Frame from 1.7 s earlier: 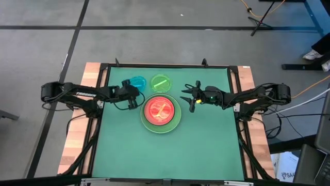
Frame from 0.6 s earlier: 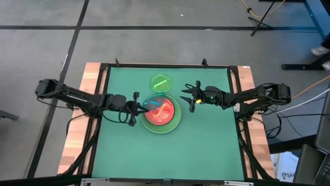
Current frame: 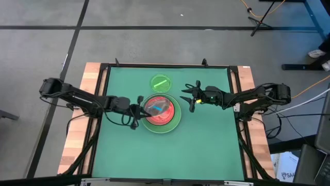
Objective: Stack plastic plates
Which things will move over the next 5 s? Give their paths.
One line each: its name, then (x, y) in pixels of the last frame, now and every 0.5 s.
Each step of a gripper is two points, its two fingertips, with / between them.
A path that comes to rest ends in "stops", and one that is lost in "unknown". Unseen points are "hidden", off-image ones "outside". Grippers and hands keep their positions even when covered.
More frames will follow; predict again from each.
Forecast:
translucent green plate: (160, 83) (160, 83) (160, 83) (160, 83) (160, 83) (160, 83) (161, 83) (161, 83) (160, 80) (159, 85) (159, 97)
robot's left gripper: (152, 116)/(152, 116) (153, 118)/(153, 118) (155, 115)/(154, 116) (153, 111)/(152, 117) (148, 81)/(150, 86) (148, 73)/(151, 76) (152, 78)/(155, 80) (153, 78)/(153, 79) (152, 75)/(152, 75) (150, 67)/(150, 67) (155, 85)/(155, 85)

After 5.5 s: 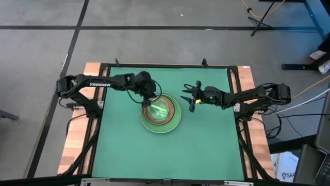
robot's left gripper: (156, 97)/(156, 97) (156, 93)/(155, 96) (153, 87)/(153, 90) (148, 89)/(148, 92) (141, 90)/(141, 93) (136, 91)/(136, 94) (135, 93)/(135, 96) (134, 93)/(135, 96) (132, 93)/(132, 96) stops
robot's right gripper: (181, 96)/(182, 91) (180, 96)/(182, 91) (182, 91)/(184, 87) (182, 90)/(184, 85) (185, 90)/(187, 85) (192, 89)/(194, 85) (198, 92)/(199, 89) (205, 91)/(205, 91) (210, 90)/(210, 90) stops

